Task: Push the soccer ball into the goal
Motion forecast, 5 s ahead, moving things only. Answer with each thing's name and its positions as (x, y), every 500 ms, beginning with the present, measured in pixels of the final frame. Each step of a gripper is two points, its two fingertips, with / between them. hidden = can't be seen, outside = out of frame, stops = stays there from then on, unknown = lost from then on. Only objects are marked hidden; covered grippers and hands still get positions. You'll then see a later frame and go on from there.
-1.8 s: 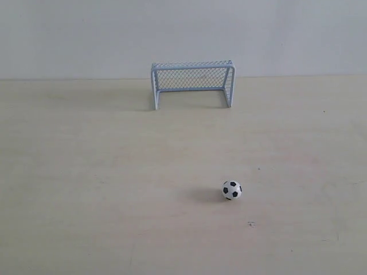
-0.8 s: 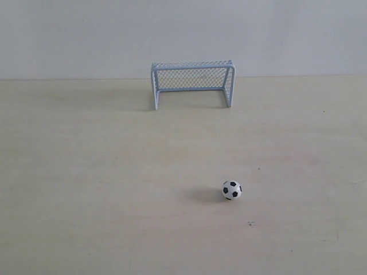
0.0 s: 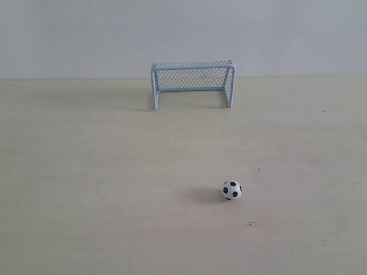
black and white soccer ball: (232, 190) (232, 190) (232, 190) (232, 190) (232, 190) (232, 190) hidden hidden (232, 190) hidden (179, 101)
robot's right gripper: outside outside outside (309, 118)/(309, 118) (281, 192)/(281, 192) (253, 207)/(253, 207) (252, 219)/(252, 219) (248, 214)/(248, 214) (244, 210)/(244, 210) (252, 230)/(252, 230) (209, 107)/(209, 107)

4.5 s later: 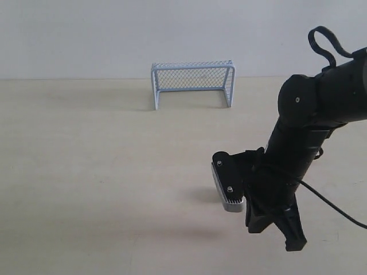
black and white soccer ball: hidden (179, 101) (146, 123) (59, 182) hidden hidden hidden hidden hidden hidden hidden
robot's right gripper: (252, 230)/(252, 230) (209, 107)/(209, 107) (241, 159)/(241, 159) (275, 163)/(275, 163) (300, 183)/(300, 183) (301, 187)/(301, 187) (300, 180)/(300, 180) (311, 165)/(311, 165) outside outside outside

